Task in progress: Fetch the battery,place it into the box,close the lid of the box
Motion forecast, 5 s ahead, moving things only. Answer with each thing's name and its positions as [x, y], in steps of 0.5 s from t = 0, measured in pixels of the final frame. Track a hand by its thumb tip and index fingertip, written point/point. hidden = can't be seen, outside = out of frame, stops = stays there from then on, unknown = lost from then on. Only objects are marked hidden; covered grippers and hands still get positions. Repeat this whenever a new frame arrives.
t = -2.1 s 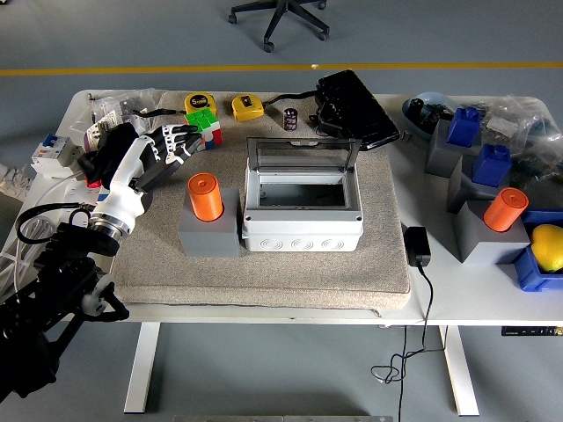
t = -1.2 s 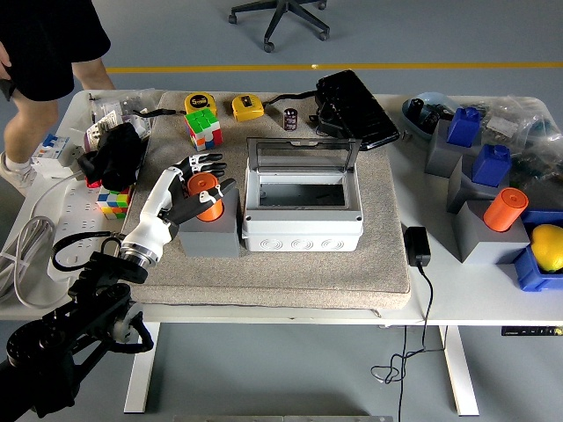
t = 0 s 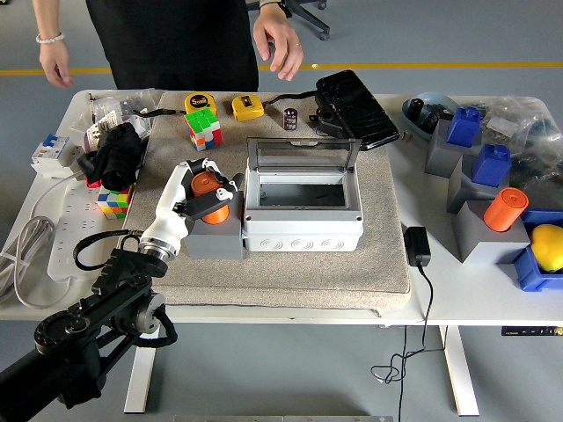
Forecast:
orange cylindrical battery: [210, 198] [216, 188] [270, 174] [305, 178] [303, 183] [293, 190] [286, 193] [286, 193] [286, 193] [286, 193] [298, 194]
left robot hand: [241, 176]/[228, 184] [247, 164]/[232, 172] [315, 180]/[294, 174] [353, 206]/[329, 165] [352, 210]/[331, 169] [347, 208]/[329, 173] [347, 205]/[330, 173] [379, 210]/[359, 176] [338, 197]/[318, 166] [283, 207]/[264, 176] [314, 227]/[296, 193]
human hand with bracelet on the left: [70, 83]/[66, 87] [142, 44]/[138, 49] [138, 64]/[135, 71] [139, 72]/[137, 79] [140, 73]/[138, 81] stops
human hand with watch on the right: [266, 59]/[273, 70] [285, 127]/[300, 143] [274, 143]/[291, 160] [277, 141]/[291, 159] stops

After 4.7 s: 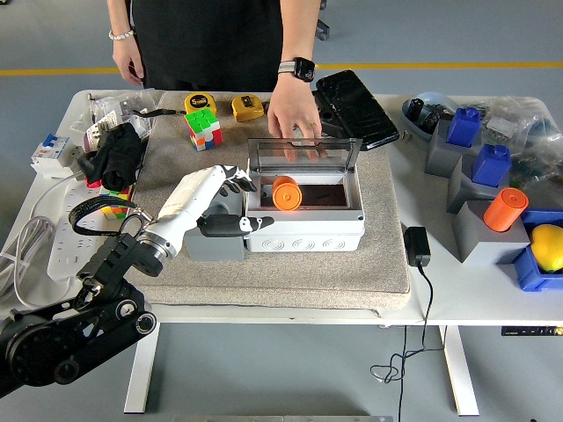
orange cylindrical battery: [286, 193] [306, 195] [317, 194] stops
transparent hinged box lid: [304, 155] [304, 155] [304, 155] [304, 155] [304, 155] [304, 172] [304, 185] stops
left robot hand: [274, 220]/[255, 188] [341, 231]/[324, 196] [384, 214]/[367, 176] [367, 172]/[350, 130] [333, 182]/[318, 133] [348, 217]/[334, 172] [348, 196]/[333, 151] [266, 114]/[254, 79] [175, 80]/[164, 57] [149, 74]/[135, 53] [159, 76]/[146, 55]
human hand with bracelet on the left: [142, 76]/[139, 84] [141, 76]/[138, 84] [141, 77]/[138, 85] [141, 78]/[139, 85] [140, 76]/[137, 84] [142, 76]/[138, 84] [125, 44]/[125, 51] [41, 32]/[28, 39] outside outside outside
human hand with watch on the right: [278, 140]/[291, 160] [279, 140]/[291, 160] [277, 139]/[290, 159] [267, 136]/[282, 157] [255, 133]/[273, 156] [259, 137]/[272, 156] [258, 125]/[276, 140] outside outside outside outside

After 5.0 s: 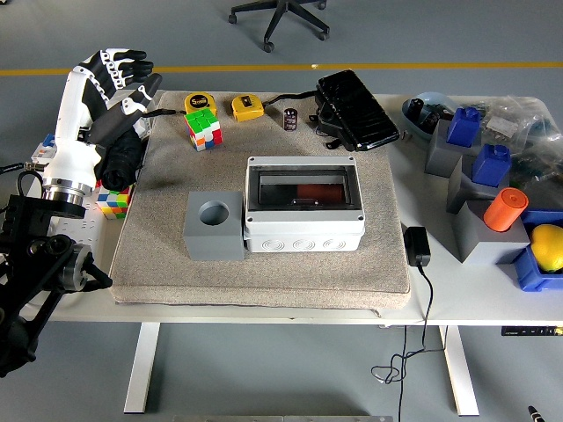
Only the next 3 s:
left robot hand: [159, 76]/[146, 55] [155, 73]/[142, 53] [138, 64]/[128, 48] [122, 64]/[114, 54] [122, 71]/[114, 63] [127, 77]/[120, 69] [129, 81]/[122, 73]

